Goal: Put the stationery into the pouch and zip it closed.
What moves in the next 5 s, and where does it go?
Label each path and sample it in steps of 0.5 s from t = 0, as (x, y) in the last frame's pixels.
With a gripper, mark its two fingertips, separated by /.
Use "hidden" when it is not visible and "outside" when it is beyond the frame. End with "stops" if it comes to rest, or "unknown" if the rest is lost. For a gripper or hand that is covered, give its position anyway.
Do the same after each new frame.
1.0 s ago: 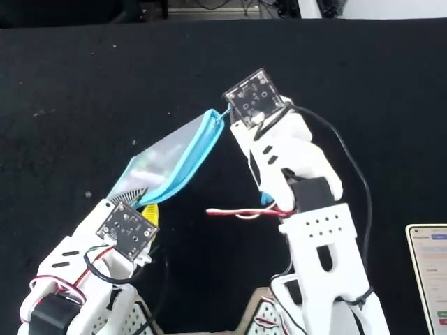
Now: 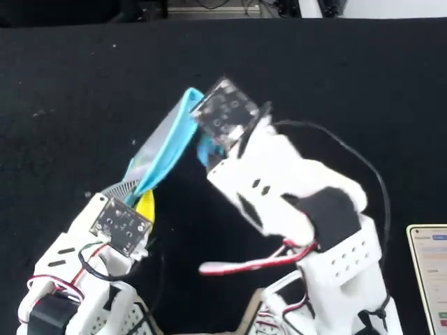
translucent zip pouch with blue trim: (161, 146) (155, 127) (162, 149) (170, 158) (174, 166) stops
left gripper: (141, 180)/(148, 183) (139, 158)/(147, 162) (158, 175)/(165, 179) (156, 184)/(186, 194) (154, 168)/(184, 181) (131, 168)/(154, 175) (94, 188)/(105, 189) (96, 191)/(104, 192) (94, 194)/(100, 194) (87, 195)/(93, 194) (84, 195)/(89, 193)
right gripper: (208, 147)/(219, 137) (279, 126)/(295, 121) (283, 154)/(294, 151) (281, 160)/(291, 157) (281, 160)/(291, 157) (286, 163)/(295, 161) (287, 184)/(296, 182) (288, 191)/(296, 189) (291, 195)/(298, 194) (297, 195)/(304, 194) (298, 195)/(305, 194)

